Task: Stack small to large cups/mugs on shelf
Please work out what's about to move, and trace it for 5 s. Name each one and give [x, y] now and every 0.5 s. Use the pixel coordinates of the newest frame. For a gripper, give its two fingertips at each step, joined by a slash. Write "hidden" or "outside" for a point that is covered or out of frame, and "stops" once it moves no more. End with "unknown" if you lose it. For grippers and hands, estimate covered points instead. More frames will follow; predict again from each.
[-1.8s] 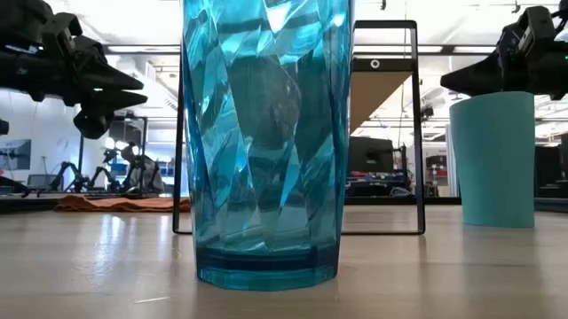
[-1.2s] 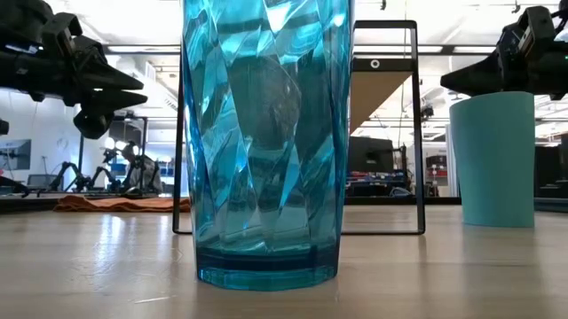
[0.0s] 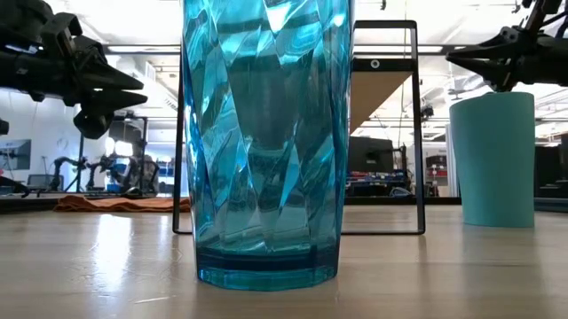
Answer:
robot's left gripper: [148, 86]/[147, 75] [151, 85]/[150, 75] [156, 68]/[156, 58] [156, 65]/[157, 54] [142, 4]/outside [137, 3]/outside outside outside outside outside outside
robot's right gripper: [448, 57]/[448, 57] [444, 60]/[444, 60] outside [456, 32]/[462, 37] [446, 35]/[456, 41] [445, 35]/[455, 41] [444, 40]/[454, 45] [445, 43]/[453, 47] [449, 40]/[456, 44] stops

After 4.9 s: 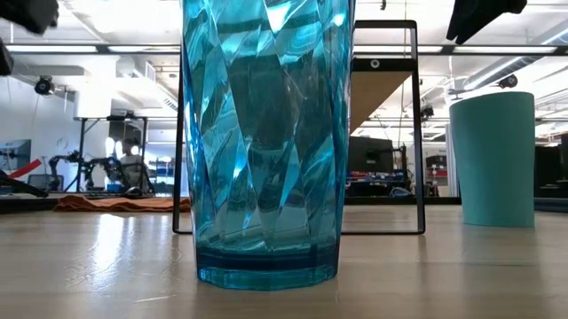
yellow mug: hidden [3, 122] [103, 76] [186, 37] hidden hidden hidden hidden hidden hidden hidden
robot's left gripper: outside outside [132, 19]/[132, 19] [238, 42]/[238, 42] [275, 74]/[275, 74] [286, 72]/[286, 72] [288, 71]/[288, 71] [288, 86]/[288, 86] [293, 84]/[293, 84] [292, 81]/[293, 80] [275, 45]/[279, 43]
robot's right gripper: [449, 42]/[456, 46] [450, 42]/[456, 46] [450, 42]/[456, 46] [445, 41]/[453, 46] [412, 45]/[421, 52] [352, 65]/[353, 65] [315, 95]/[315, 95] [317, 92]/[317, 92] [325, 105]/[327, 106] [323, 103]/[330, 109] [326, 106]/[333, 113]

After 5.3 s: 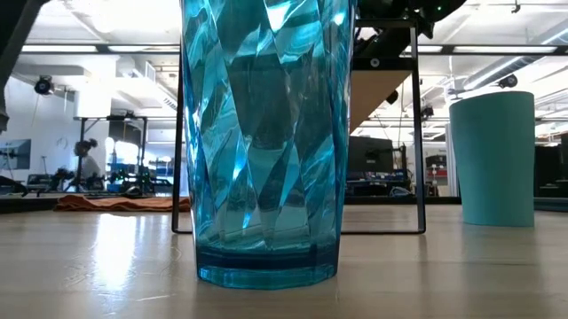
robot's left gripper: [257, 43]/[260, 40] [265, 54]/[265, 54] [277, 65]/[277, 65] [269, 77]/[269, 77] [275, 82]/[275, 82] [280, 80]/[280, 80] [278, 82]/[278, 82] [275, 84]/[275, 84] [267, 69]/[267, 69] [258, 27]/[258, 27] [244, 28]/[248, 22]
robot's right gripper: [330, 96]/[336, 102] [323, 98]/[323, 98] [301, 92]/[301, 92] [299, 95]/[299, 95] [305, 98]/[305, 98] [319, 90]/[319, 90] [319, 94]/[319, 94] [323, 98]/[323, 98] [328, 98]/[328, 98] [388, 75]/[391, 79] [475, 69]/[488, 76]

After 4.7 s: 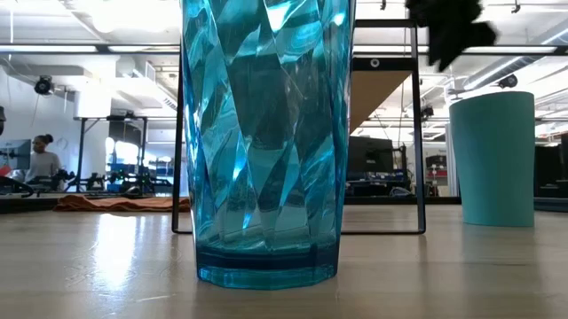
teal plastic cup: [494, 159] [494, 159] [494, 159] [488, 116] [481, 73] hidden hidden hidden hidden hidden hidden
robot's left gripper: [252, 31]/[254, 27] [239, 22]/[243, 15] [236, 24]/[239, 17] [234, 26]/[238, 19] [223, 31]/[226, 25] [214, 30]/[218, 23] [230, 26]/[233, 16] [255, 51]/[260, 42] [272, 67]/[277, 59] [254, 55]/[259, 47] [215, 37]/[219, 28]
robot's right gripper: [430, 67]/[437, 73] [492, 82]/[508, 88] [491, 104]/[508, 111] [512, 131]/[518, 133] [492, 68]/[492, 68] [413, 17]/[413, 17] [329, 40]/[329, 40] [314, 49]/[316, 50] [305, 47]/[306, 49] [316, 27]/[318, 29] outside

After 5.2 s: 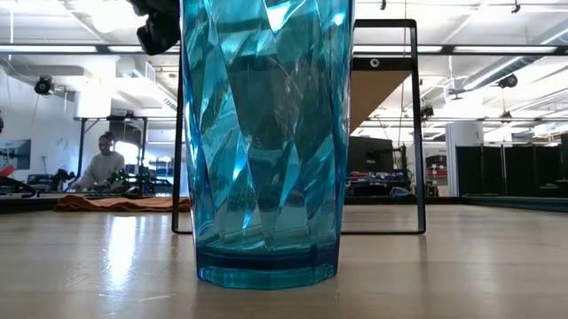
blue faceted translucent tumbler: [267, 133] [267, 133] [267, 133] [267, 133] [235, 89] [265, 48] [295, 7] [289, 17] [295, 19] stops
robot's left gripper: [212, 20]/[214, 7] outside outside outside outside outside outside outside outside [262, 3]/outside outside

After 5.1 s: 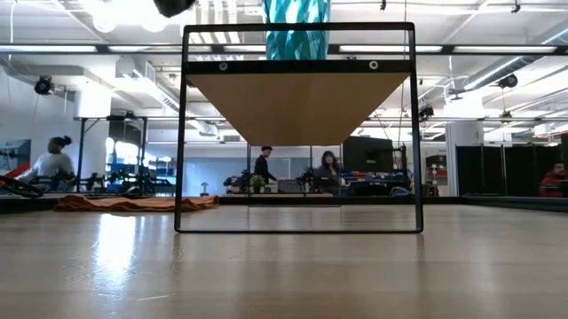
robot's left gripper: outside outside outside outside outside [138, 52]/[135, 38] [154, 58]/[152, 44] [156, 70]/[156, 57] stops
robot's right gripper: outside outside outside outside outside [469, 16]/[460, 32] [457, 26]/[449, 40] [452, 58]/[444, 71] [440, 77]/[437, 89] stops

